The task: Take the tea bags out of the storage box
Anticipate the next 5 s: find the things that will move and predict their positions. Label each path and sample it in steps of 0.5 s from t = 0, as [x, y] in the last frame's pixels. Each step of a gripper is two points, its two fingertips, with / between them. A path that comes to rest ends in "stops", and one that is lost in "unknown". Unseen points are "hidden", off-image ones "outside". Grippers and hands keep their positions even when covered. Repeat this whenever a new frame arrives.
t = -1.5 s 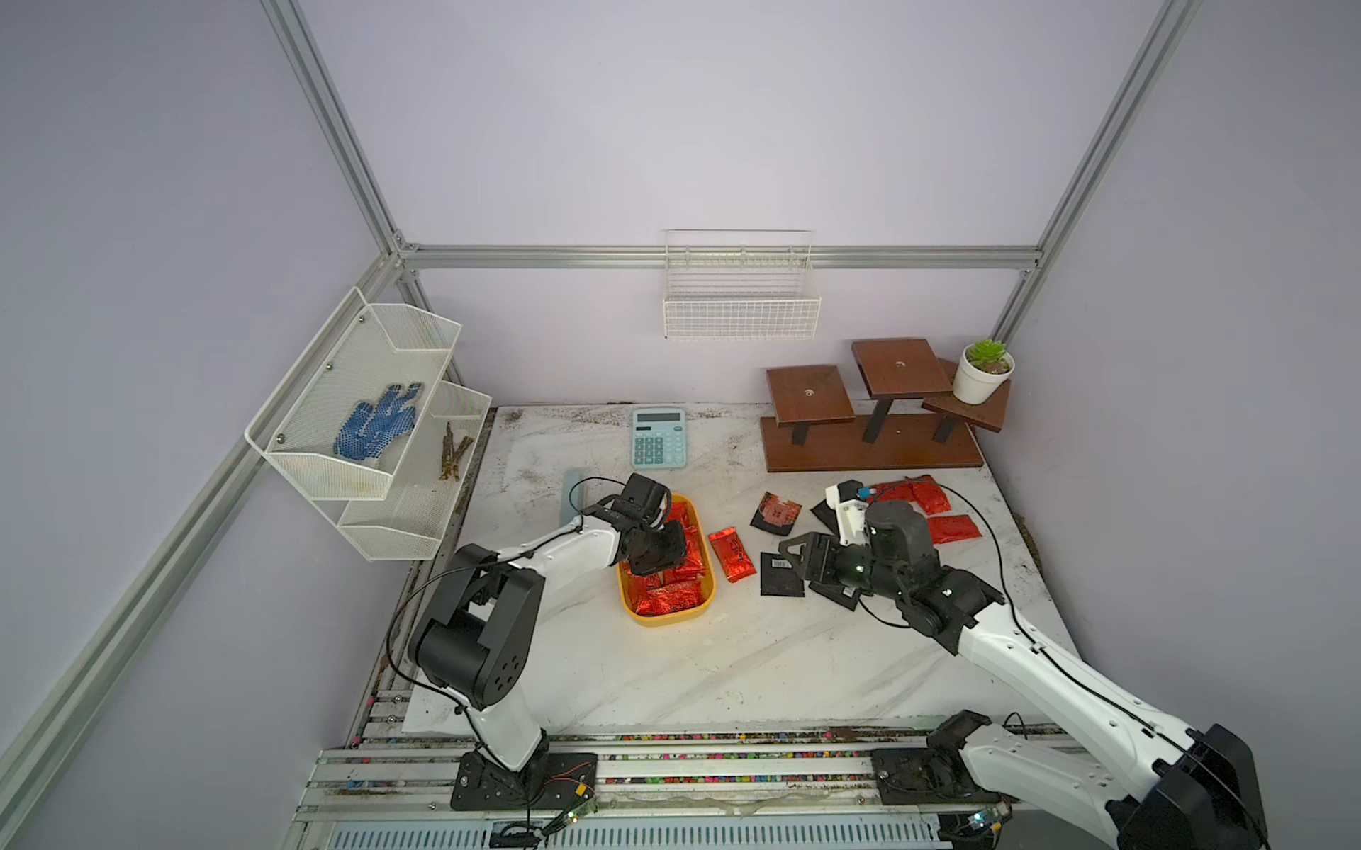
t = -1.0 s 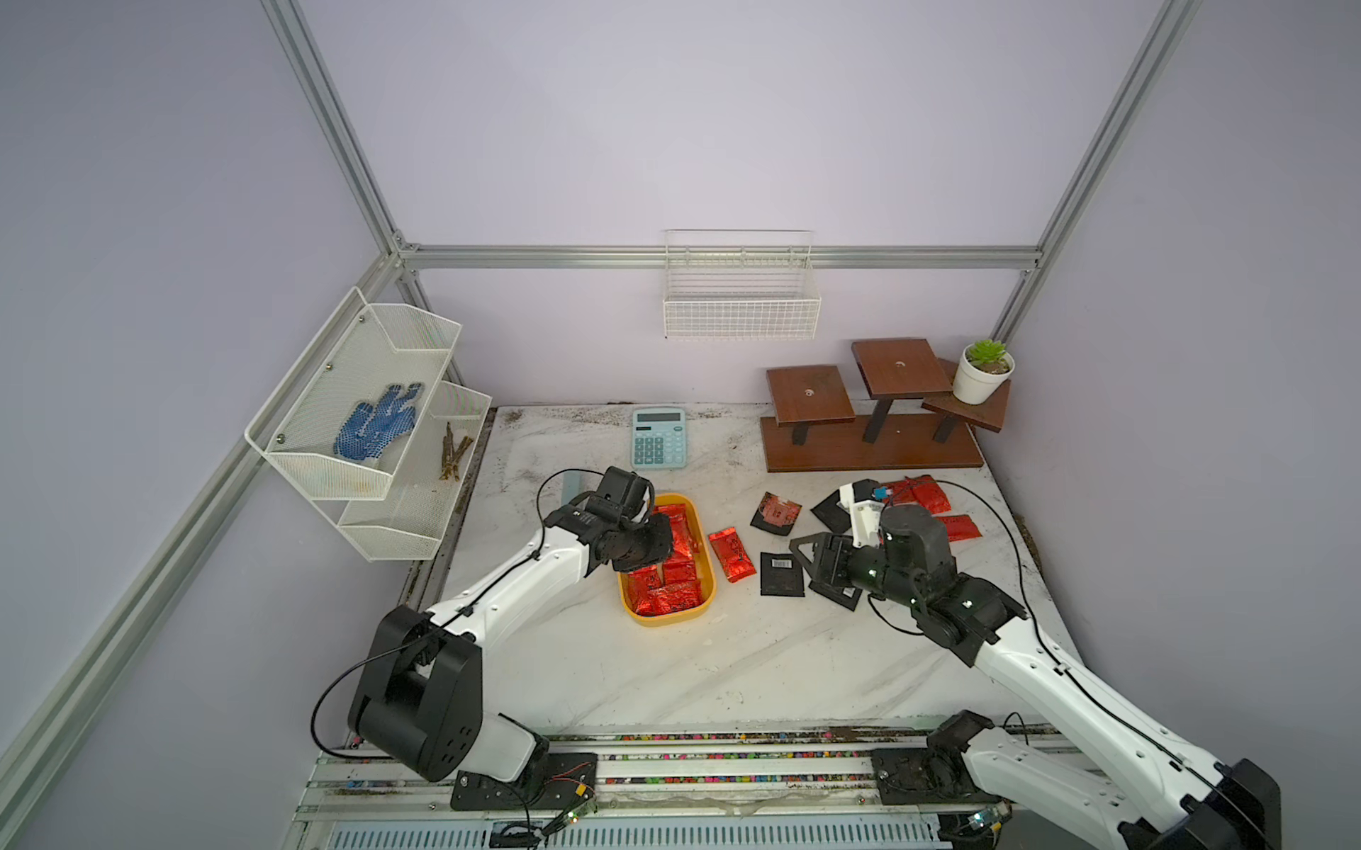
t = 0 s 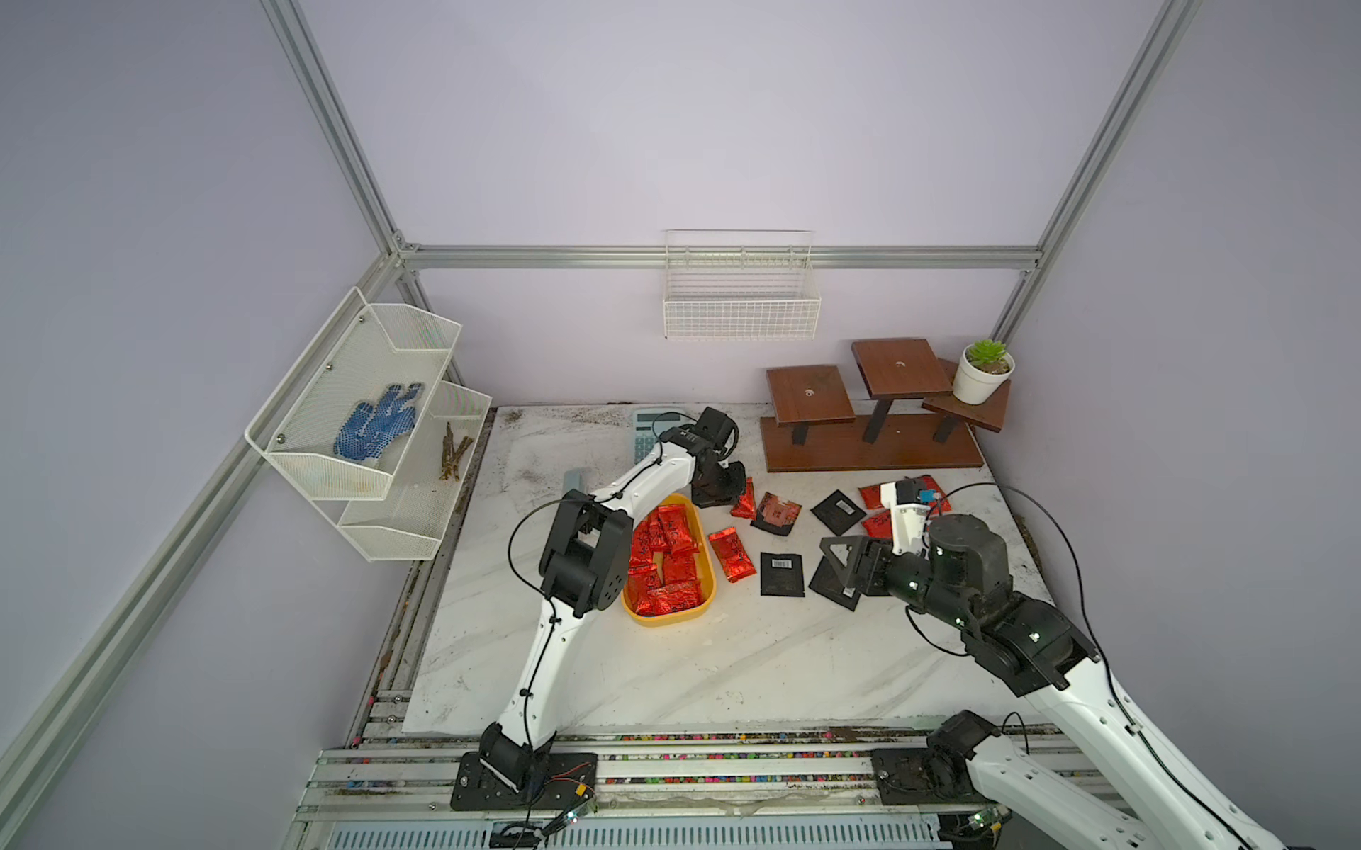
red tea bag: [680, 529] [680, 529] [680, 529] [680, 529] [680, 529] [680, 529] [680, 531] [683, 529] [719, 506] [858, 541] [938, 559]
left gripper: [738, 499]/[744, 491] [706, 496]/[708, 479] [674, 492]/[671, 468] [641, 501]/[633, 473] [609, 561]/[595, 535] [598, 595]/[588, 567] [600, 603]/[591, 576] [602, 603]/[591, 576] [608, 599]/[602, 572] [620, 599]/[613, 569] [626, 600]/[620, 570]
right gripper: [836, 578]/[821, 544] [808, 571]/[793, 539] [780, 564]/[765, 535] [740, 557]/[726, 529] [669, 548]/[658, 520] [667, 548]/[650, 528] [676, 548]/[666, 535] [676, 544]/[668, 533] [719, 525]/[712, 512] [852, 552]/[846, 540] [929, 564]/[923, 551]

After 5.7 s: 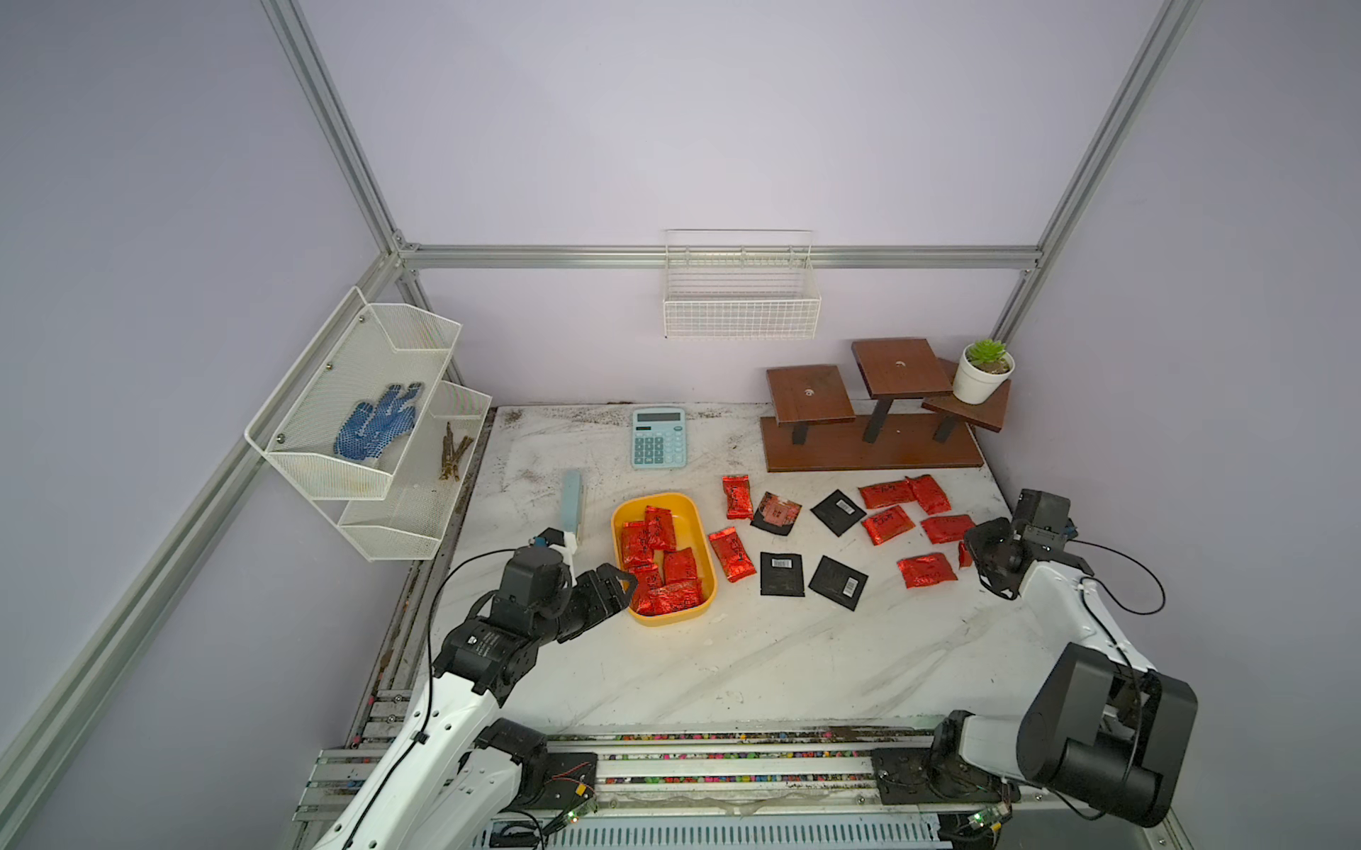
left gripper: [632, 599]/[623, 569] [634, 601]/[625, 572] [636, 603]/[627, 574] [636, 600]/[627, 570] [634, 585]/[625, 555] [620, 577]/[608, 548] [595, 574]/[580, 550] [592, 584]/[577, 562] stops
right gripper: [974, 557]/[970, 544] [976, 574]/[970, 559] [968, 578]/[955, 550] [971, 558]/[957, 520] [890, 525]/[871, 499] [758, 522]/[747, 494] [670, 538]/[658, 513] [658, 541]/[644, 519] [661, 543]/[649, 527] [669, 532]/[659, 518] [678, 516]/[670, 504]

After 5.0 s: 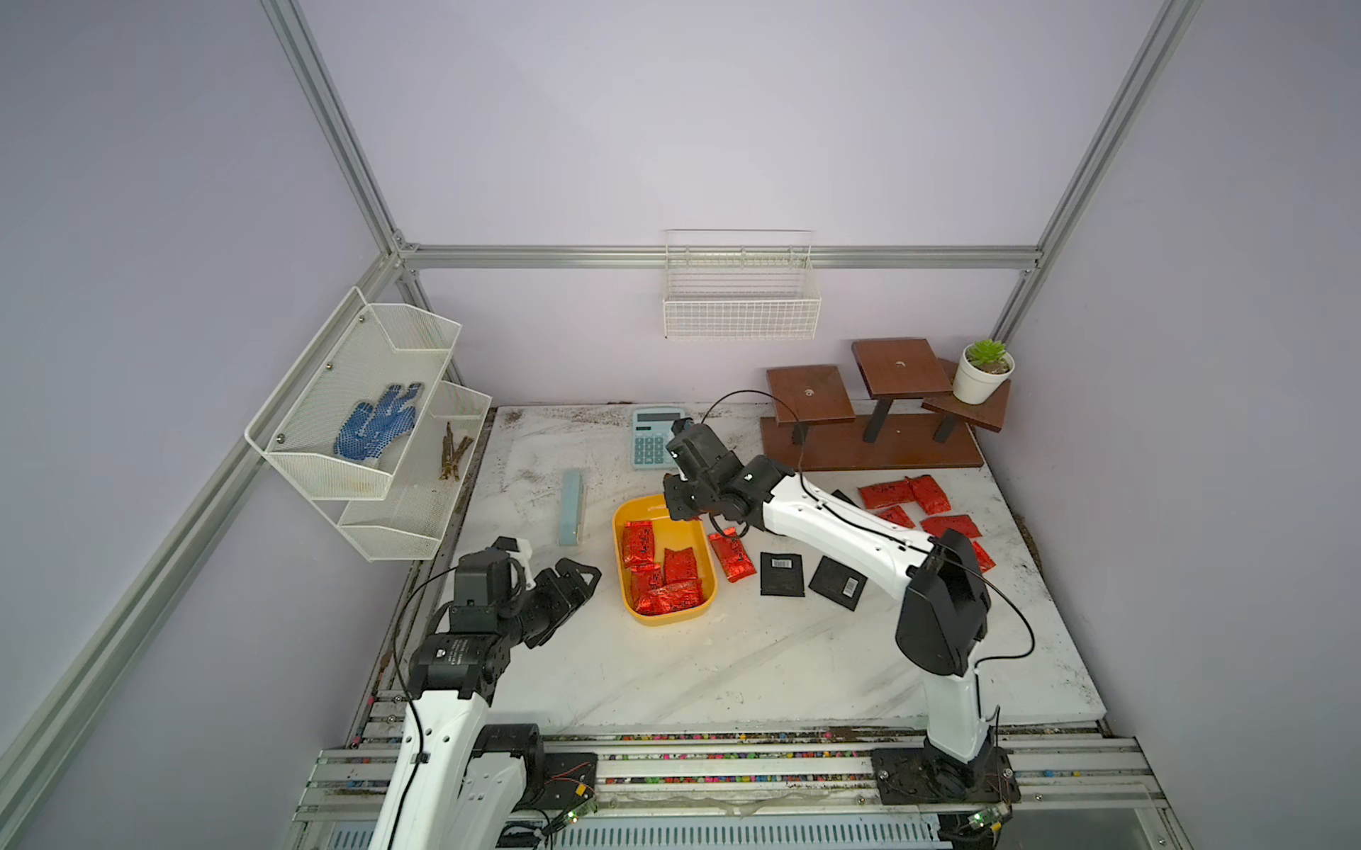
left gripper: [598, 584]/[581, 561] [606, 581]/[588, 556] [614, 577]/[596, 552] [623, 573]/[605, 547] [631, 572]/[619, 543] [640, 570]/[633, 538] [662, 550]/[658, 516] [676, 544]/[635, 540] [667, 549]/[628, 544] [651, 546]/[637, 542] [653, 539]/[642, 536]
right gripper: [678, 516]/[670, 504] [746, 547]/[737, 534] [814, 577]/[805, 564] [859, 600]/[850, 586] [814, 591]/[804, 570] [769, 582]/[757, 555] [750, 581]/[737, 551] [769, 596]/[760, 564] [787, 610]/[772, 578] stops

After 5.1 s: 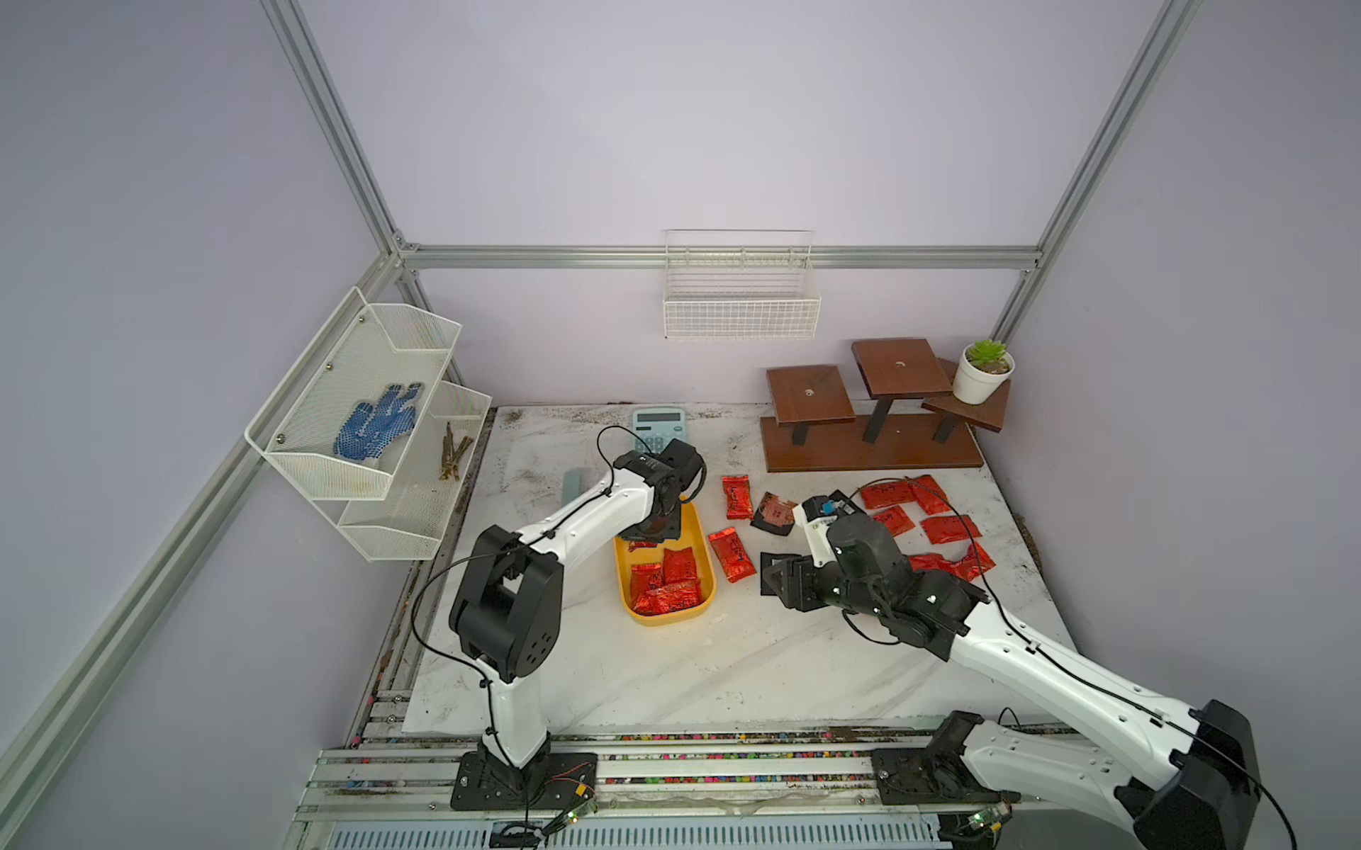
red tea bag: [644, 531] hidden hidden hidden hidden hidden hidden [823, 623] stops
left gripper: [653, 538]/[642, 535] [734, 581]/[726, 577] [791, 622]/[782, 618] [823, 641]/[814, 636] [834, 648]/[819, 640] [800, 637]/[785, 620] [729, 609]/[721, 579] [661, 583]/[657, 544] [607, 570]/[593, 544] stops
right gripper: [780, 606]/[766, 574] [860, 570]/[844, 529] [918, 565]/[903, 520] [951, 572]/[936, 523] [949, 574]/[937, 525] [907, 574]/[894, 530] [830, 570]/[815, 537] [754, 570]/[736, 545] [683, 593]/[662, 570] [672, 605]/[645, 583] [675, 614]/[649, 594]

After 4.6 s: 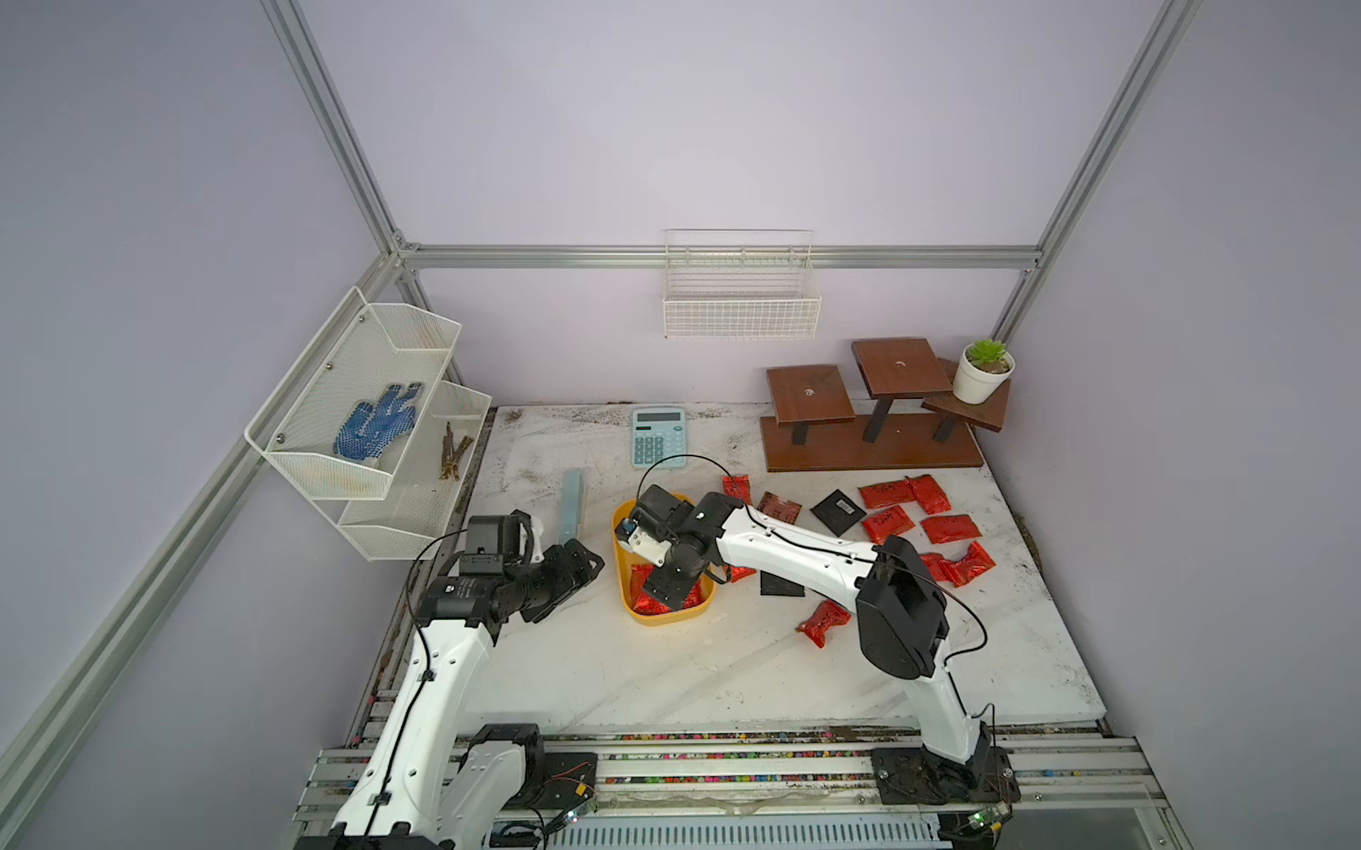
red tea bag: [672, 597] [674, 602] [676, 593] [676, 592] [678, 591] [681, 598] [681, 594] [678, 570] [729, 572] [742, 600] [755, 627]
right gripper: [674, 610]/[646, 589] [676, 615]/[650, 596] [671, 599]/[649, 582] [673, 593]/[650, 573] [684, 606]/[659, 585] [676, 616]/[654, 598] [672, 611]/[656, 597] [671, 585]/[659, 572] [732, 591]/[723, 578] [741, 613]/[733, 600] [750, 635]/[743, 622]

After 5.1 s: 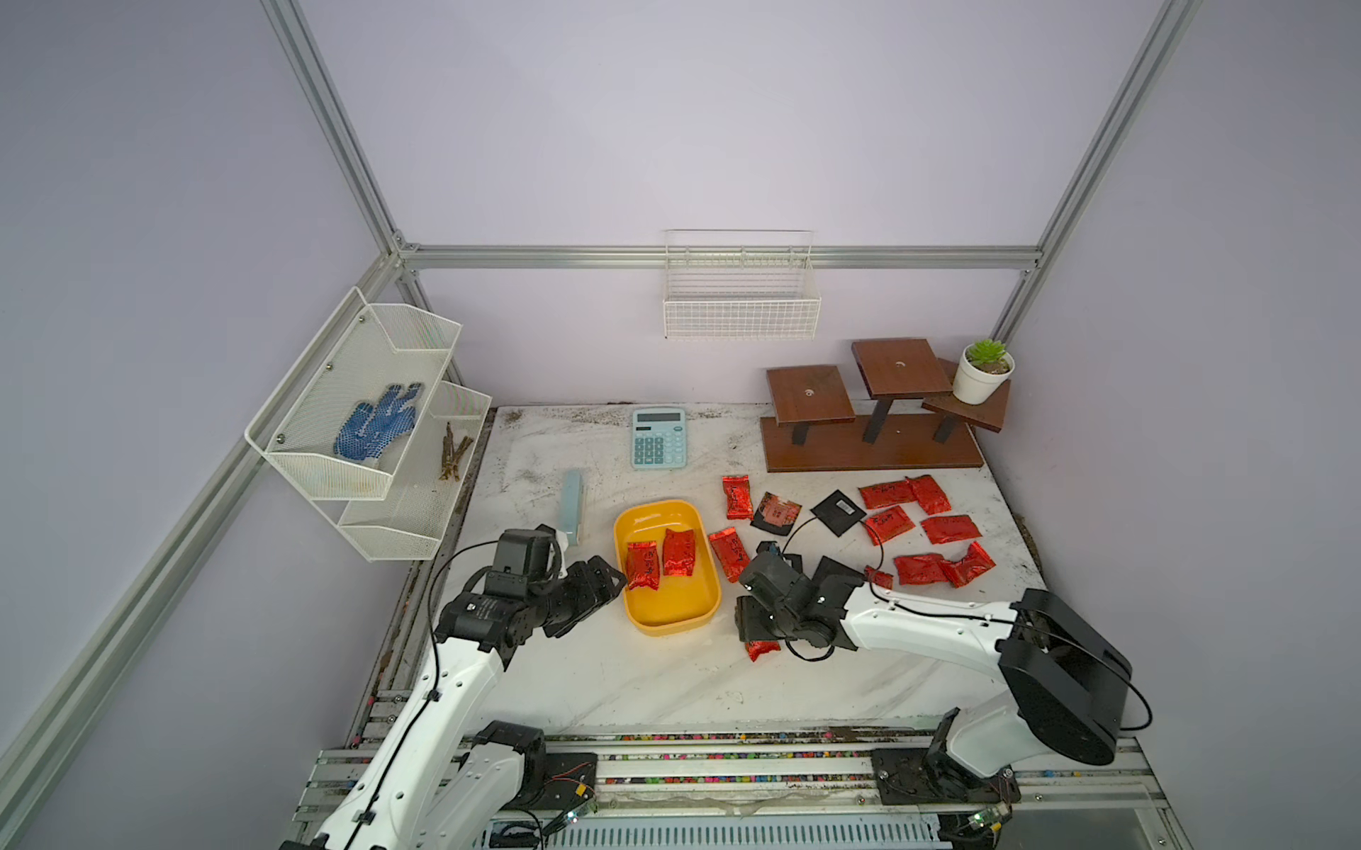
red tea bag: [642, 565] [642, 565] [642, 565] [643, 565] [647, 562] [656, 554] [700, 573] [775, 631] [785, 653] stops
left gripper: [621, 589]/[608, 559] [613, 564]/[599, 534] [605, 559]/[589, 530] [600, 561]/[583, 534] [600, 563]/[585, 535] [600, 562]/[585, 536] [612, 570]/[598, 543] [640, 584]/[628, 552] [647, 584]/[634, 552] [650, 581]/[637, 551] [660, 566]/[647, 535]
right gripper: [751, 637]/[744, 625] [706, 591]/[696, 558] [666, 579]/[658, 547] [636, 578]/[630, 549] [641, 575]/[634, 557] [652, 569]/[647, 555] [703, 591]/[699, 576] [779, 651]/[776, 636] [789, 672]/[786, 657] [774, 674]/[767, 648] [775, 655]/[763, 624]

